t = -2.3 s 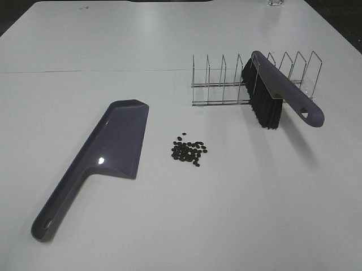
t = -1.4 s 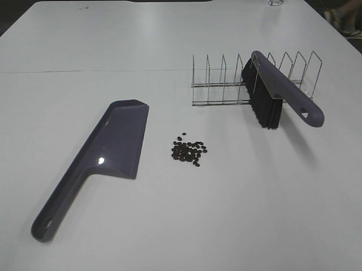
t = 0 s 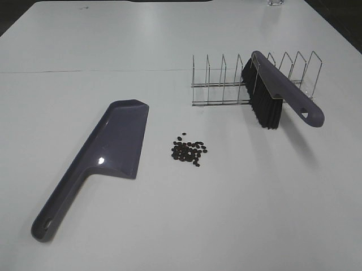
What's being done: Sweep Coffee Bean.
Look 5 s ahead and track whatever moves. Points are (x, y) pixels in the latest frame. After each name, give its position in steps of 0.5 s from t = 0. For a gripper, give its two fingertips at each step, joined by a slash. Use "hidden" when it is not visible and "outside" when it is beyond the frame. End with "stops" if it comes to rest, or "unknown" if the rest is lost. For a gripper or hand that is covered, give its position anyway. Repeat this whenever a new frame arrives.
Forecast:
purple dustpan: (98, 160) (98, 160) (98, 160) (98, 160) (98, 160) (98, 160) (98, 160) (97, 161) (94, 164) (90, 167) (89, 170)
left gripper: outside outside outside outside outside (15, 175)/(68, 187) (43, 177)/(87, 186) (56, 177)/(93, 186) (56, 183)/(85, 190) (57, 190)/(77, 194) (57, 193)/(76, 197)

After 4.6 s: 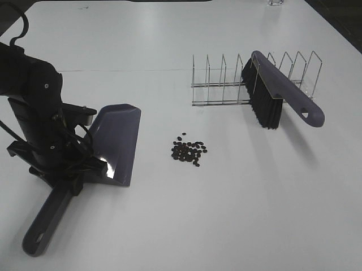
purple dustpan: (89, 168) (90, 170) (97, 174) (97, 175) stops
left gripper: (57, 191)/(76, 195) (57, 193)/(77, 198) (63, 197)/(83, 202) (63, 198)/(82, 203) (62, 199)/(82, 204) stops
right gripper: outside outside outside outside (313, 86)/(351, 88) (267, 75)/(315, 76) (264, 85)/(301, 84) (260, 95)/(287, 92) (262, 87)/(281, 86) (264, 87)/(283, 86) (264, 90)/(284, 89)

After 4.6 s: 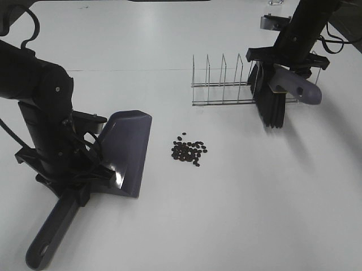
purple dustpan: (96, 177) (96, 177) (96, 177) (96, 177) (96, 177) (97, 177) (98, 176) (102, 176) (106, 177) stops
purple brush with black bristles: (280, 86) (280, 89) (280, 93) (280, 96) (280, 96) (282, 99) (296, 112) (298, 124) (295, 142) (245, 154) (177, 160)
pile of coffee beans: (188, 151) (188, 151) (188, 151) (188, 151) (188, 151) (188, 151) (188, 151) (188, 151) (188, 151) (188, 151) (149, 151)
left gripper: (62, 200)/(83, 206) (62, 200)/(83, 206) (62, 200)/(83, 206) (62, 200)/(83, 206) (62, 200)/(83, 206) (63, 201)/(83, 206) (65, 201)/(85, 206) (68, 201)/(89, 206) (72, 201)/(92, 206) stops
right gripper: (264, 88)/(284, 86) (264, 91)/(284, 90) (265, 95)/(284, 94) (265, 98)/(283, 97) (264, 99)/(282, 97) (265, 103)/(284, 101) (276, 119)/(297, 116) (275, 131)/(298, 129) (273, 146)/(295, 142) (225, 158)/(245, 154) (161, 157)/(181, 156)

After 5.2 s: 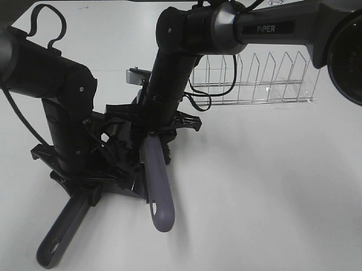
purple brush with black bristles: (152, 162) (146, 136) (164, 109) (227, 113) (287, 130) (303, 138) (295, 128) (282, 103) (276, 87) stops
pile of coffee beans: (127, 152) (121, 147) stops
right gripper: (138, 154)/(158, 155) (133, 128)/(154, 131) (148, 110)/(170, 109) (207, 117)/(229, 114) (268, 135)/(290, 132) (284, 141)/(306, 139) (277, 130)/(298, 129) (264, 105)/(283, 104) (261, 91)/(280, 90) (259, 85)/(282, 85) (255, 67)/(287, 71)

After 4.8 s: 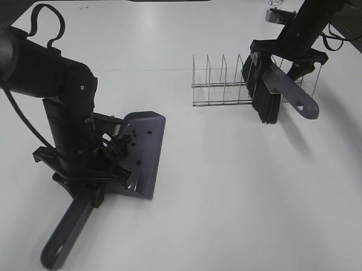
purple dustpan: (111, 178) (111, 175) (123, 155) (129, 146) stops
pile of coffee beans: (122, 146) (119, 144) (129, 131) (133, 126) stops
left gripper: (76, 202)/(97, 207) (78, 201)/(98, 205) (92, 178)/(111, 181) (97, 168)/(122, 172) (94, 151)/(126, 159) (6, 81)/(34, 86) outside outside outside outside outside
right gripper: (256, 80)/(287, 82) (255, 47)/(286, 54) (251, 23)/(283, 32) (255, 24)/(289, 35) (277, 54)/(315, 64) (315, 58)/(359, 66) outside outside outside outside outside

